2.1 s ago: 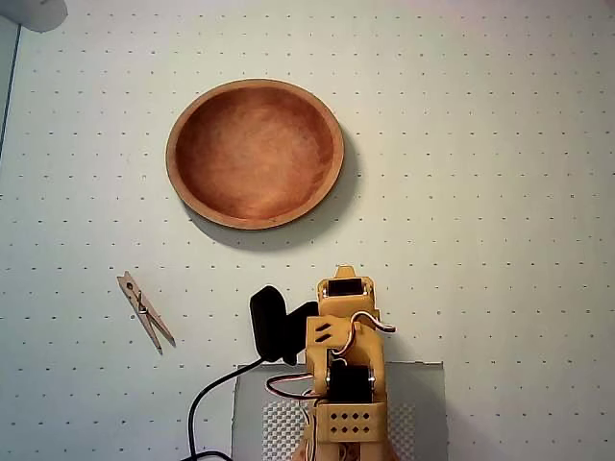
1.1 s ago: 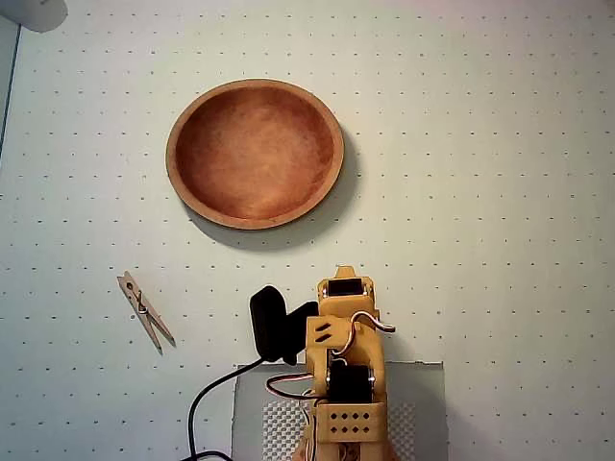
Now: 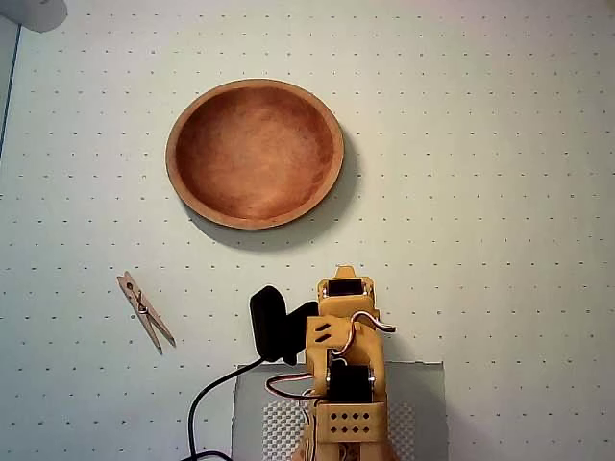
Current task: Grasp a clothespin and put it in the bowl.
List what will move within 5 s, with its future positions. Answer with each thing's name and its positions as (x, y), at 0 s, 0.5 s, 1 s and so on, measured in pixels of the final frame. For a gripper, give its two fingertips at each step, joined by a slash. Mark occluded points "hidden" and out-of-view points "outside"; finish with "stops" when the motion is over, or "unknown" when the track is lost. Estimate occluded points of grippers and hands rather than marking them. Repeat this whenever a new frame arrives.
gripper: (345, 271)/(345, 271) (345, 271)/(345, 271) (345, 271)/(345, 271) (345, 271)/(345, 271) (345, 271)/(345, 271) (345, 271)/(345, 271) (338, 229)/(338, 229) (337, 218)/(337, 218) (314, 282)/(314, 282) (269, 293)/(269, 293) (217, 321)/(217, 321)

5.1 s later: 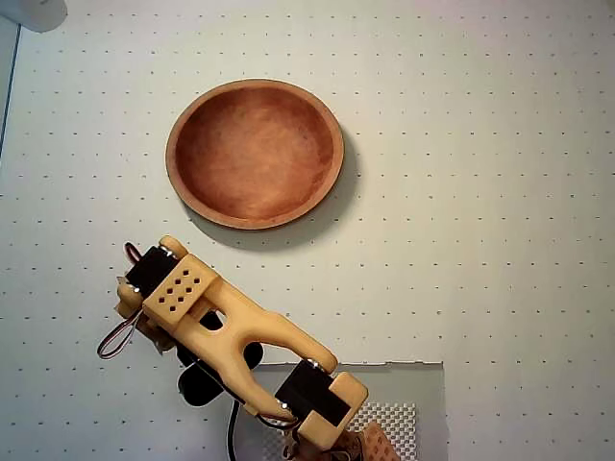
gripper: (205, 326)/(205, 326) (172, 327)/(172, 327) (163, 299)/(163, 299) (170, 290)/(164, 294) (154, 299)/(119, 323) (154, 299)/(119, 321) (171, 288)/(135, 307) (171, 293)/(136, 312) (166, 294)/(156, 300) (162, 288)/(152, 294) (173, 239)/(161, 243)

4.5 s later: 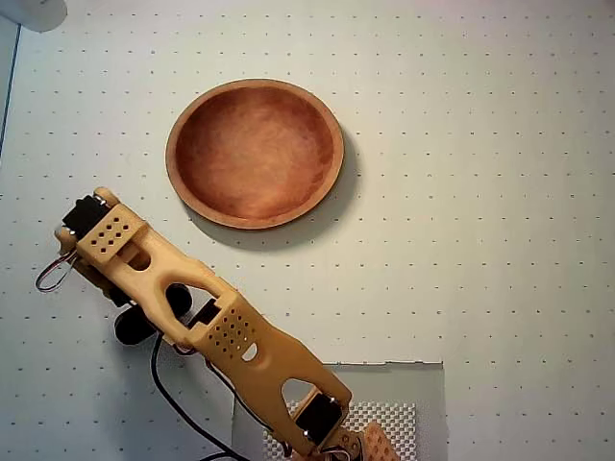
gripper: (162, 288)/(152, 294) (173, 239)/(161, 243) (243, 220)/(231, 222) (283, 205)/(271, 207) (298, 181)/(285, 182) (296, 180)/(284, 182) (267, 179)/(256, 182) (246, 183)/(235, 186) (266, 174)/(255, 176) (279, 165)/(268, 166) (278, 173)/(244, 179)

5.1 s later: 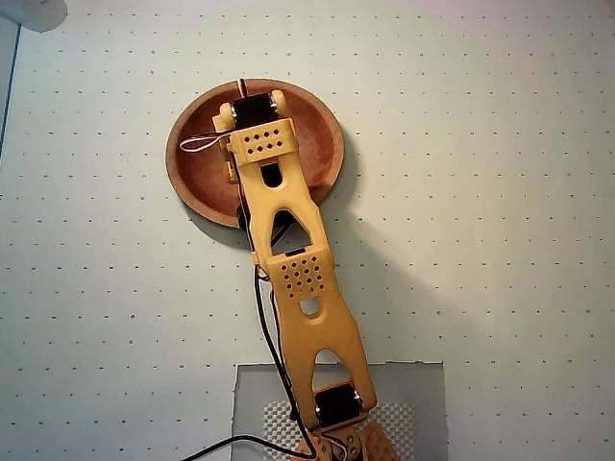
gripper: (272, 175)/(238, 181) (265, 178)/(246, 182) (262, 186)/(262, 186) (273, 198)/(273, 198) (280, 202)/(280, 202) (372, 189)/(372, 189) (339, 190)/(339, 190) (335, 222)/(335, 222) (345, 238)/(345, 238) (345, 246)/(345, 246) (344, 271)/(344, 271)

